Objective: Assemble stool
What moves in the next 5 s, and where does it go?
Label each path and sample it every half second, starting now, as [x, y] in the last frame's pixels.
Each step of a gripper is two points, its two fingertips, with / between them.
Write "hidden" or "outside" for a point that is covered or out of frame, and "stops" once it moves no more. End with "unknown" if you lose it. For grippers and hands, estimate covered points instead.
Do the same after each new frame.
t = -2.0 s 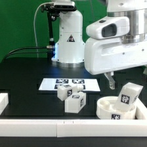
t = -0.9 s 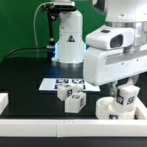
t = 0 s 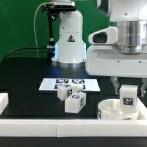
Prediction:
white stool leg: [129, 100] [131, 99] [131, 99] [130, 99] [130, 99] [130, 99] [130, 99] [130, 99] [130, 99] [131, 99] [134, 99]
gripper: [123, 93]/[137, 95] [132, 92]/[141, 96] [132, 91]/[142, 97] [123, 81]/outside [121, 82]/outside [119, 87]/[144, 83] [130, 91]/[139, 84] [130, 97]/[134, 89] [129, 101]/[133, 94] [127, 98]/[136, 96] [127, 97]/[141, 97]

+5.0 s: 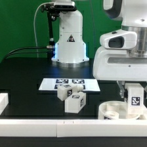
white stool leg: [134, 99] [135, 100] [136, 100] [137, 101] [136, 101] [135, 101] [135, 101] stops
round white stool seat: [120, 113] [120, 113] [120, 113] [119, 110] [118, 107] [117, 108] [117, 109] [117, 111] stops
gripper: [127, 97]/[141, 97] [130, 95]/[144, 98] [133, 95]/[143, 99] [141, 95]/[142, 99] [143, 95]/[140, 99] [143, 93]/[141, 100] [138, 84]/outside [133, 83]/outside [130, 83]/outside [132, 85]/outside [129, 84]/[146, 81]

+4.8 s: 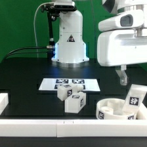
white stool leg: [135, 100] [135, 100] [135, 100] [135, 100] [134, 101] [130, 100] [120, 102] [111, 103] [107, 102] [104, 102] [104, 102]
round white stool seat: [116, 111] [116, 111] [116, 111] [117, 111] [118, 110] [118, 109] [119, 111] [119, 113] stops
gripper: [128, 83]/outside [136, 91]/[142, 87] [137, 100]/[138, 94] [135, 98]/[139, 96] [131, 98]/[141, 96] [125, 98]/[139, 97] [114, 97]/[130, 100] [106, 98]/[117, 102] [103, 96]/[109, 101] [102, 94]/[106, 101] [102, 86]/[111, 96]

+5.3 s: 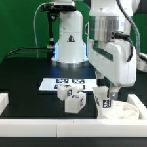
white stool leg: [75, 102] [75, 102] [75, 102] [75, 102] [75, 102] [75, 102] [76, 102] [55, 78] [54, 77] [33, 83] [27, 88]
gripper: [101, 86]/[112, 96] [85, 69]/[107, 72] [67, 71]/[93, 72] [62, 77]/[86, 78] [62, 92]/[86, 94] [67, 99]/[89, 102] [71, 99]/[83, 100] [52, 78]/[63, 78] [48, 77]/[59, 77] [23, 83]/[33, 84] [23, 85]/[33, 86]

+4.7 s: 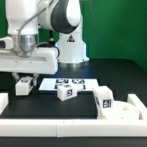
white stool leg: [24, 86] [28, 88] [28, 88] [27, 88] [26, 87] [25, 87] [29, 87] [29, 87] [27, 86] [26, 85] [25, 85]
gripper: [21, 84]/[31, 85] [20, 84]/[37, 85] [18, 81]/[39, 80] [21, 82]/[42, 81] [12, 81]/[32, 81] [9, 82]/[29, 83] [23, 85]/[42, 88] [25, 86]/[39, 88] [32, 87]/[32, 87] [32, 82]/[32, 82] [26, 82]/[38, 82]

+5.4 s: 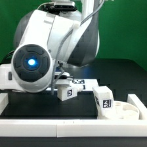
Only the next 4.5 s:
gripper: [24, 84]/[45, 84] [22, 85]/[42, 83] [20, 86]/[40, 81] [20, 85]/[40, 80] [19, 86]/[39, 81] [20, 69]/[40, 66] [18, 75]/[38, 72] [7, 73]/[25, 71] [6, 78]/[24, 76] [7, 80]/[25, 78]

